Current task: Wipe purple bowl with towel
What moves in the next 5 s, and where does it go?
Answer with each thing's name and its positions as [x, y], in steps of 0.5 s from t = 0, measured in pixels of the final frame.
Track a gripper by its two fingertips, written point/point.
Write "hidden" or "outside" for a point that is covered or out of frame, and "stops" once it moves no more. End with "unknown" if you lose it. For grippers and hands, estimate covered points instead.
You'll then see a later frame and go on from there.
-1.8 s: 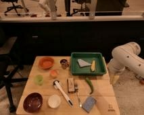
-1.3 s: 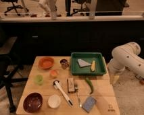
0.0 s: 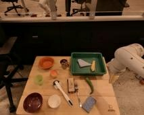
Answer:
robot's right gripper: [110, 82]/[107, 66] [104, 78]/[102, 61] [98, 74]/[96, 57] [91, 69]/[91, 53] [88, 67]/[88, 52] [86, 66]/[86, 52] [86, 66]/[86, 52] [85, 67]/[87, 53] [84, 67]/[87, 53] [83, 68]/[85, 56] [83, 68]/[84, 56]

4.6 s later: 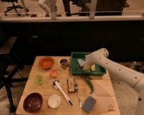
light blue-gray towel: [83, 63] [83, 63] [83, 63] [83, 63] [83, 63] [84, 63] [84, 62] [84, 62] [82, 61] [81, 61] [76, 61]
yellow banana: [93, 66] [93, 66] [93, 66] [93, 66] [93, 66] [93, 66] [94, 66] [96, 66] stops
robot's right gripper: [83, 69]/[85, 56] [83, 69]/[84, 56] [83, 68]/[84, 57] [83, 68]/[84, 57] [83, 68]/[83, 58] [83, 66]/[83, 61] [83, 64]/[83, 63] [84, 63]/[84, 62] [84, 62]/[84, 61] [80, 62]/[80, 61] [77, 63]/[77, 62]

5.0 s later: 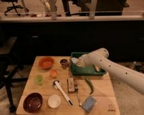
light blue-gray towel: [76, 61] [71, 63] [71, 63] [63, 67] [50, 74] [43, 83] [41, 85] [36, 87] [26, 90] [26, 96] [26, 101]
robot's right gripper: [77, 63]/[77, 62] [72, 65]/[72, 64] [72, 65]/[72, 64] [65, 68]/[65, 67] [54, 75]/[53, 74] [47, 83]/[46, 82] [43, 87]/[42, 86] [42, 87]/[41, 86] [31, 89]/[30, 89] [26, 95]/[25, 95] [27, 99]/[26, 99]

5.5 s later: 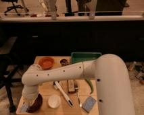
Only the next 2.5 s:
robot's right gripper: [28, 105]/[27, 105] [29, 106]/[28, 106] [30, 106]/[28, 106] [34, 106]/[33, 105] [34, 102]/[32, 102] [28, 104]/[26, 104]

